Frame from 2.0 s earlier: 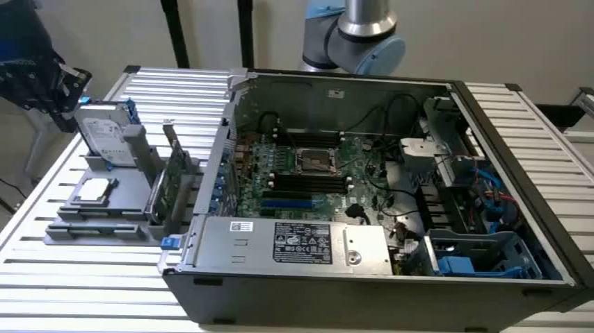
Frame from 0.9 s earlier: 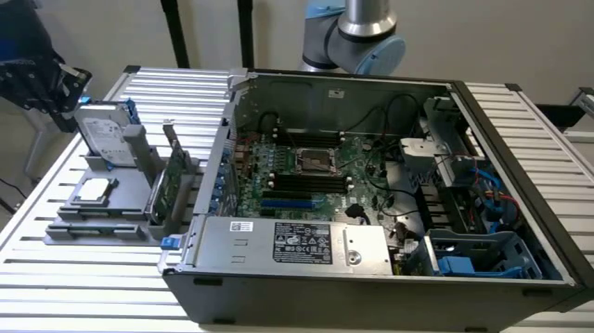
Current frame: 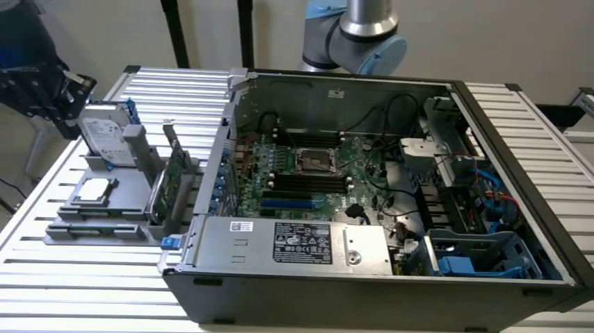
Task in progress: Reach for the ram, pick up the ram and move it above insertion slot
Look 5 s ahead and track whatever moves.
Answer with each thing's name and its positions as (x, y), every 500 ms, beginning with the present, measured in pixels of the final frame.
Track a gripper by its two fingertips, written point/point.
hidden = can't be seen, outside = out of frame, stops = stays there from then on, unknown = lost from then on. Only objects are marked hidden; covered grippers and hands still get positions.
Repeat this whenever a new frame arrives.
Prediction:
gripper: (76, 135)/(75, 135) (71, 146)/(70, 146) (64, 158)/(63, 158) (62, 161)/(61, 161) stops

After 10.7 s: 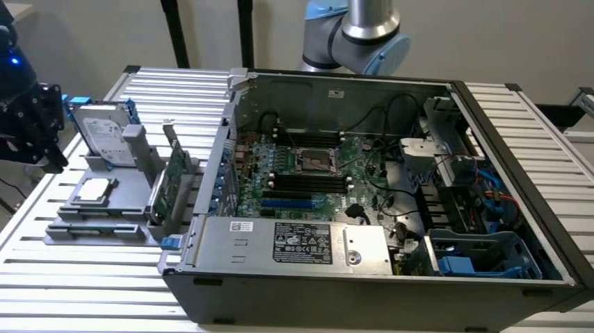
gripper: (60, 167)/(58, 169) (64, 164)/(57, 176) (67, 169)/(59, 181) (70, 174)/(63, 186) (72, 179)/(65, 190) (75, 183)/(69, 195) (78, 187)/(72, 199) (81, 191)/(75, 203) (83, 195)/(77, 207) (87, 199)/(81, 211) (90, 203)/(84, 215)

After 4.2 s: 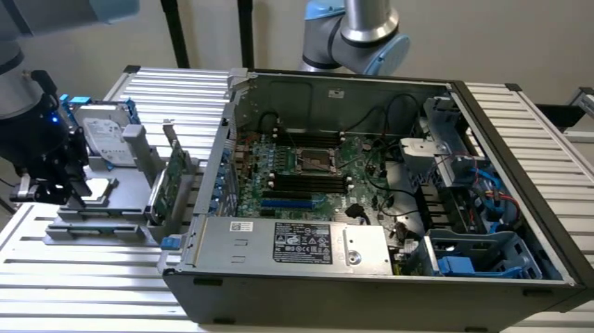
gripper: (85, 197)/(79, 208) (88, 201)/(82, 212) (91, 205)/(86, 216) (92, 210)/(87, 221) (94, 215)/(89, 226) (95, 219)/(90, 230) (97, 222)/(92, 234) (99, 225)/(94, 236) (99, 225)/(94, 237) (98, 228)/(95, 235) (97, 230)/(96, 232)

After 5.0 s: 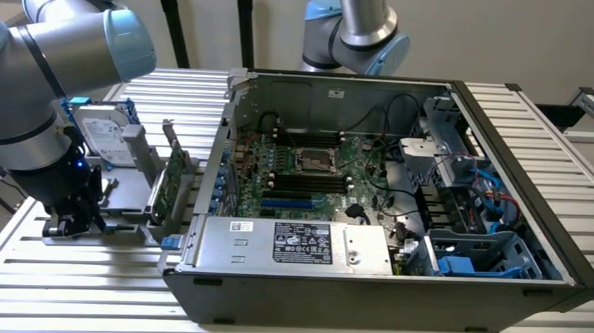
green RAM stick: (96, 230) (96, 230) (95, 230) (94, 229) (93, 228) (90, 223) (87, 217) (83, 210) (81, 201) (84, 191) (88, 180)
gripper: (97, 230)/(96, 232) (97, 230)/(96, 232) (97, 230)/(96, 232) (97, 230)/(97, 232) (97, 230)/(96, 231) (93, 224)/(92, 225) (87, 216)/(86, 217) (82, 207)/(82, 208) (83, 198)/(83, 199) (88, 187)/(87, 189) (94, 177)/(93, 178)

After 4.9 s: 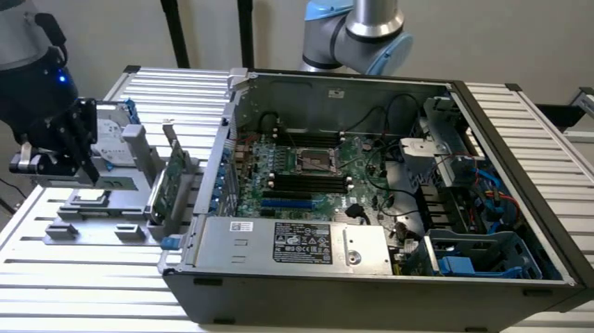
green RAM stick: (87, 182) (90, 171) (93, 159) (99, 147) (109, 139) (124, 137) (140, 135) (158, 134) (177, 133) (196, 133) (216, 132)
gripper: (93, 179)/(92, 180) (99, 167)/(98, 169) (105, 155)/(104, 157) (112, 141)/(112, 143) (124, 135)/(123, 136) (139, 133)/(139, 134) (156, 131)/(155, 133) (174, 130)/(173, 131) (193, 129)/(193, 130) (212, 128)/(212, 130) (231, 128)/(231, 130)

